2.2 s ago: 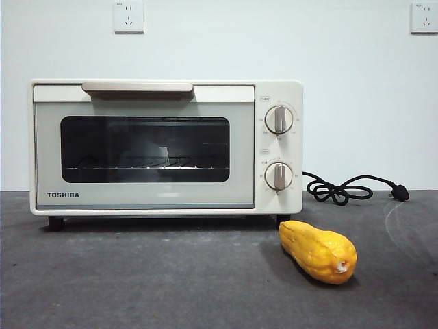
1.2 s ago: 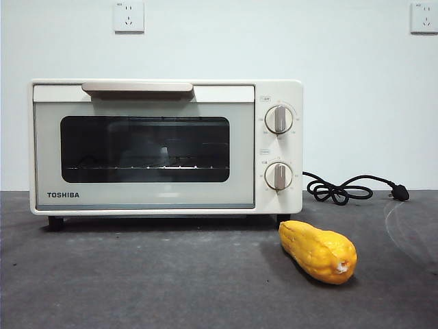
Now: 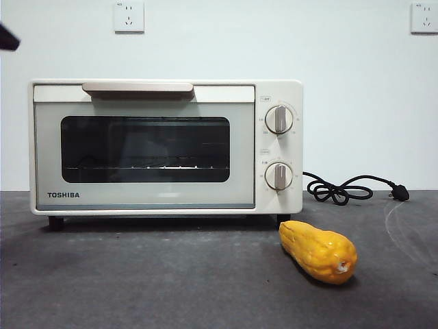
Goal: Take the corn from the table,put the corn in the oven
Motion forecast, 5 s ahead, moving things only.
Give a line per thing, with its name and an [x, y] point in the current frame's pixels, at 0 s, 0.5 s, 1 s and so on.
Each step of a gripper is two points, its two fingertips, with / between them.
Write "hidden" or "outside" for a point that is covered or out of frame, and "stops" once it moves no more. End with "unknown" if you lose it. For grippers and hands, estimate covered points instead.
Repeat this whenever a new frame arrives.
yellow corn cob: [318, 252] [318, 252] [318, 252] [318, 252] [318, 253] [302, 198] [321, 39] hidden hidden hidden hidden
oven door with glass window: [144, 146] [144, 146] [144, 146] [144, 146] [144, 146] [144, 146] [144, 146] [144, 146] [144, 146] [142, 146] [136, 149]
left gripper: [16, 49]/[19, 43] [55, 25]/[59, 18] [74, 11]/[78, 5] [76, 11]/[80, 4] [76, 15]/[80, 8] [88, 12]/[92, 5] outside outside [123, 82]/[129, 81] [123, 86]/[129, 84] [122, 97]/[127, 95]
right gripper: outside outside [346, 36]/[398, 81] [277, 159]/[351, 175] [279, 246]/[333, 237] [275, 204]/[319, 188] outside outside outside outside outside

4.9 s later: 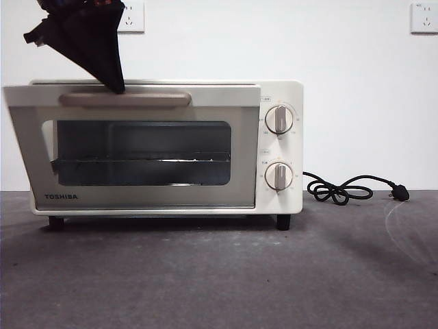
yellow corn cob: hidden hidden hidden hidden [118, 9] [117, 96] [124, 106] [146, 124] [157, 147] [153, 159] [151, 159]
oven door with glass window: [137, 146] [133, 162] [133, 225] stops
left gripper: [118, 94]/[124, 92] [135, 106]/[141, 104] [146, 47]/[154, 45] outside outside outside outside outside outside outside outside
right gripper: outside outside outside outside outside [109, 114]/[131, 94] [123, 123]/[138, 106] [148, 138]/[154, 121] [163, 156]/[160, 138] [152, 162]/[127, 140] [96, 113]/[95, 86]

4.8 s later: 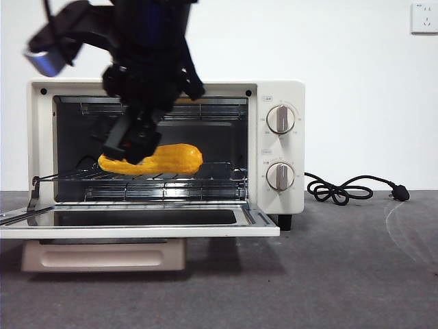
yellow corn cob: [151, 159] [151, 159] [151, 159] [151, 159] [151, 159] [151, 159] [151, 159] [151, 159] [152, 158] [154, 150] [160, 146]
oven door with glass window: [133, 224] [133, 224] [133, 224] [133, 224] [133, 224] [133, 224] [133, 224] [133, 224] [134, 221] [135, 190] [138, 145]
left gripper: outside outside outside [8, 6]/[14, 3] outside outside outside outside outside [2, 198]/[4, 195] [19, 123]/[22, 119]
right gripper: [135, 160]/[101, 139] [50, 58]/[87, 23] outside outside outside outside [289, 0]/[373, 5] [294, 5]/[381, 7] [296, 6]/[383, 8] [297, 7]/[383, 8] [294, 6]/[380, 8]

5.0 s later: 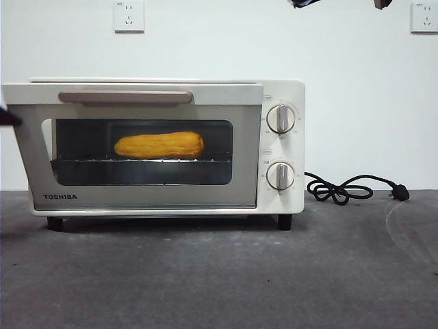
left gripper: [18, 125]/[21, 121] [40, 75]/[42, 71] outside outside [31, 3]/[36, 1] outside outside outside outside outside outside
right gripper: [294, 6]/[380, 8] [294, 6]/[379, 8] [303, 20]/[390, 9] [306, 26]/[393, 10] [295, 22]/[381, 4] [290, 21]/[375, 0] [296, 25]/[314, 23] [296, 25]/[301, 28] stops

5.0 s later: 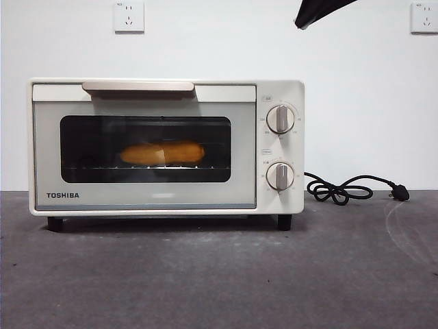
right gripper: [297, 25]/[302, 29] [297, 25]/[302, 29] [297, 25]/[302, 29] [314, 32]/[319, 36] [371, 41]/[376, 44] outside outside outside outside outside outside

